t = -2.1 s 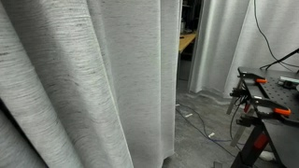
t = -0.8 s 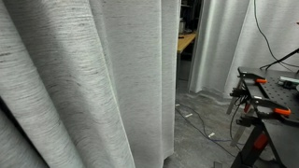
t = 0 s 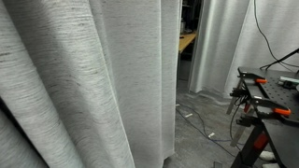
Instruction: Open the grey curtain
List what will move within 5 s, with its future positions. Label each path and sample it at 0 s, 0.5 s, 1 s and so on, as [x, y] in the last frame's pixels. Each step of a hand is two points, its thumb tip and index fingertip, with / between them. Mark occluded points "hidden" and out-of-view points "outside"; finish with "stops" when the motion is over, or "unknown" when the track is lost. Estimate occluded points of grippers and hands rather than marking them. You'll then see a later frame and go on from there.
human hand: outside [297, 18]/[294, 19] [297, 15]/[294, 16] [297, 14]/[294, 16] [295, 18]/[287, 20] [297, 19]/[289, 21] [297, 19]/[290, 20] [296, 19]/[289, 19] [297, 17]/[292, 17] [297, 20]/[294, 21] [297, 22]/[294, 23]

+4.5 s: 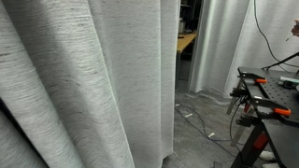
grey curtain: [89, 83] [89, 83] [89, 83] [88, 83] [88, 84] [87, 85] [87, 85] [89, 84] [90, 84] [96, 84] [103, 83]
human hand: [297, 20]/[294, 21] [297, 22]/[294, 24] [297, 23]/[292, 25] [296, 23]/[288, 25] [295, 25]/[288, 29] [296, 28]/[289, 32] outside outside outside outside outside

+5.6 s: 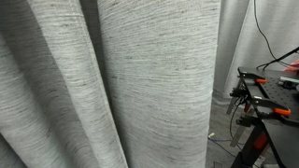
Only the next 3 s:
grey curtain: [107, 83] [106, 83] [102, 83] [99, 83] [97, 83] [92, 84] [89, 84]

